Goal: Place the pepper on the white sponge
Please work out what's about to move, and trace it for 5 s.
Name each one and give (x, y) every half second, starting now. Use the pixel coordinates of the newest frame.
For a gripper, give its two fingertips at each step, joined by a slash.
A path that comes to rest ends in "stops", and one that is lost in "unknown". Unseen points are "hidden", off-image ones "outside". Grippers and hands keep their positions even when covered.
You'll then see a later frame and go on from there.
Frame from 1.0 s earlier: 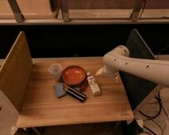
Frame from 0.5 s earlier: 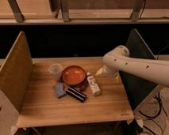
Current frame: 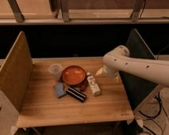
robot's right gripper: (98, 76)/(116, 81) (98, 76)/(116, 81) (97, 78)/(115, 82) (94, 82)/(113, 85) (88, 83)/(106, 87) (82, 85)/(99, 87) (82, 87)/(99, 89) (77, 90)/(94, 90) (74, 91)/(90, 91) (75, 87)/(91, 87) (73, 87)/(90, 86)

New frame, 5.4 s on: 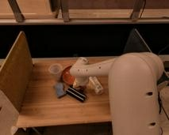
red pepper: (83, 86) (83, 86) (83, 87) hidden hidden hidden hidden hidden hidden (61, 91) (61, 92)
robot's right gripper: (75, 88)/(91, 88) (76, 88)/(92, 89) (80, 89)/(87, 89) (84, 86)/(85, 86) (76, 81)/(77, 81) (67, 84)/(68, 83) (65, 85)/(66, 84) (60, 89)/(61, 88) (58, 91)/(59, 90) (55, 95)/(65, 89) (56, 95)/(68, 88)

